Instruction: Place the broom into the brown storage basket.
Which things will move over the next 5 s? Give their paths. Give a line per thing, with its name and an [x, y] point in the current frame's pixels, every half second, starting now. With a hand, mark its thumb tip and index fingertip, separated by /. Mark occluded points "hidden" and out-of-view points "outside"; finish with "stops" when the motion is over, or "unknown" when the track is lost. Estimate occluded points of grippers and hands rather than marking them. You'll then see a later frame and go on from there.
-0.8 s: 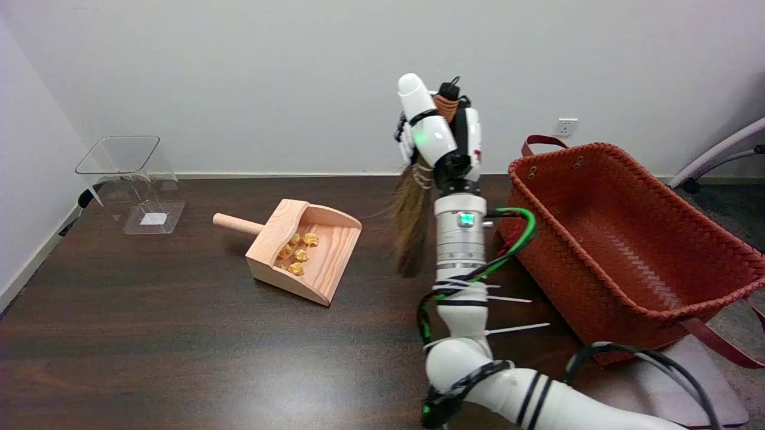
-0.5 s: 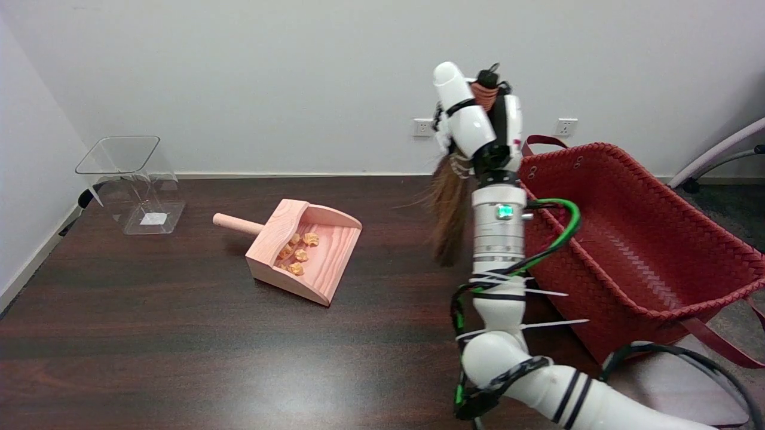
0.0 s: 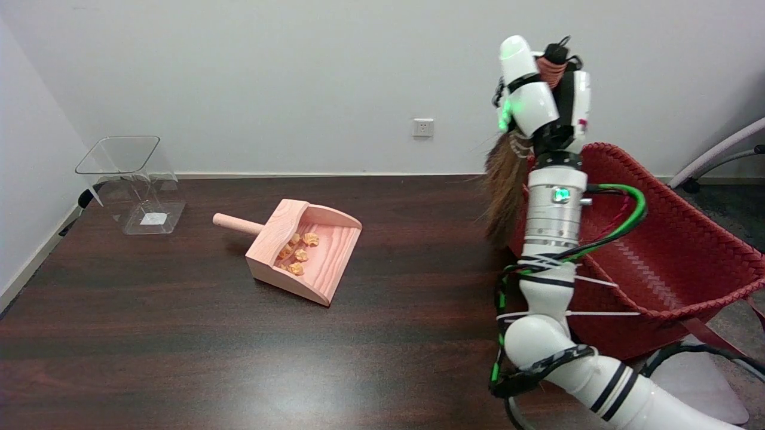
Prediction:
brown bristle hand broom: [522, 147] [582, 122] [615, 119] [616, 146] [597, 180] [571, 193] [560, 200] [554, 206] [550, 212] stops
white five-fingered robot hand: [514, 44]/[540, 59] [581, 14]/[608, 30] [615, 14]/[642, 29] [603, 50]/[625, 62] [568, 97]/[588, 106] [533, 118]/[553, 124] [517, 127]/[533, 120] [505, 134]/[517, 111] [491, 139]/[516, 100] [495, 133]/[534, 87] [516, 125]/[540, 81]

